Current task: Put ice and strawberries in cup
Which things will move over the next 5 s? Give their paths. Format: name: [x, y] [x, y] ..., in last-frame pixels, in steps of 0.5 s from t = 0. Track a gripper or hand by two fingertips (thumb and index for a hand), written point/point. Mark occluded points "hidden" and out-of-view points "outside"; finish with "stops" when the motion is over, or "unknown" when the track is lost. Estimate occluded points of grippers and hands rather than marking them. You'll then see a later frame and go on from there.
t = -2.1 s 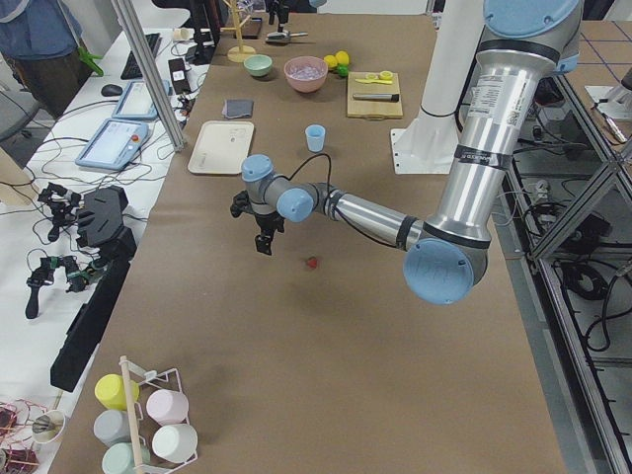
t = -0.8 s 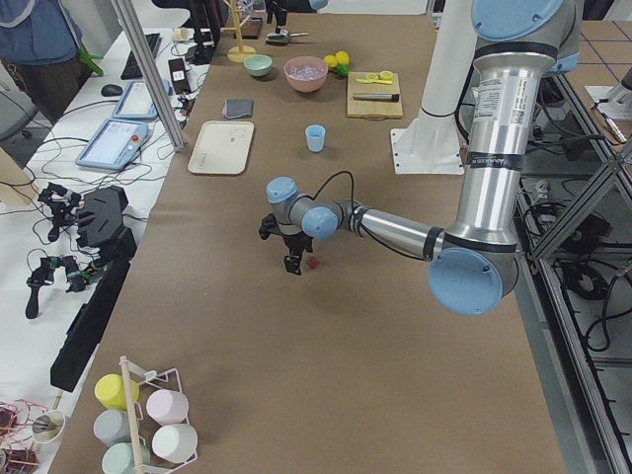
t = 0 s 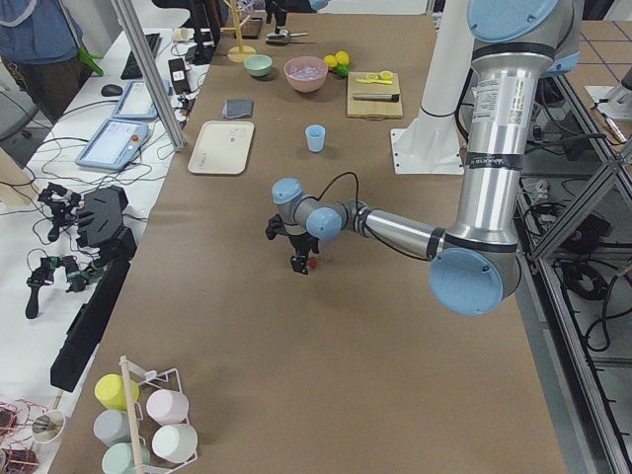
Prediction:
red strawberry: [311, 263] [311, 263] [312, 264] [313, 265] [298, 243] [282, 220] [275, 192] [280, 159] hidden hidden hidden
robot's left gripper: [305, 275]/[316, 255] [309, 272]/[316, 258] [307, 267]/[313, 256] [309, 268]/[313, 262] [297, 262]/[300, 254] [277, 231]/[280, 224] [266, 195]/[270, 188] [275, 164]/[280, 158] [289, 148]/[293, 142] [302, 133]/[307, 127] [310, 126]/[315, 120]

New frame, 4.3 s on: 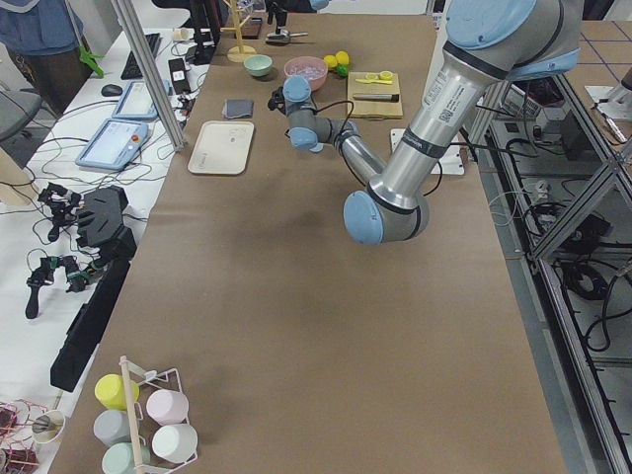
human hand: outside outside outside outside outside [69, 3]/[77, 10] [58, 8]/[65, 15] [47, 13]/[53, 20] [42, 17]/[48, 23] [39, 20]/[45, 27] [36, 24]/[43, 31]
robot's left gripper: [297, 137]/[301, 131] [309, 127]/[313, 121] [311, 127]/[315, 121] [310, 131]/[317, 120] [305, 132]/[318, 115] [281, 132]/[294, 113] [250, 148]/[264, 127] [224, 175]/[239, 151] [206, 200]/[221, 174] [202, 226]/[215, 199] [203, 276]/[216, 246]
robot's right gripper: [276, 34]/[269, 25] [276, 35]/[269, 26] [276, 36]/[269, 27] [277, 35]/[270, 26] [278, 34]/[271, 26] [280, 31]/[274, 23] [283, 28]/[278, 20] [288, 26]/[285, 18] [295, 23]/[292, 13] stops

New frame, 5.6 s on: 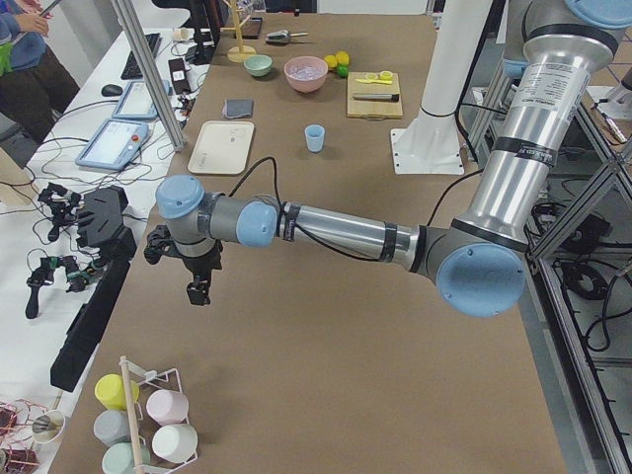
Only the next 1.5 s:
human hand: [41, 16]/[48, 23] [36, 16]/[43, 23] [31, 16]/[38, 23] [27, 17]/[35, 23]

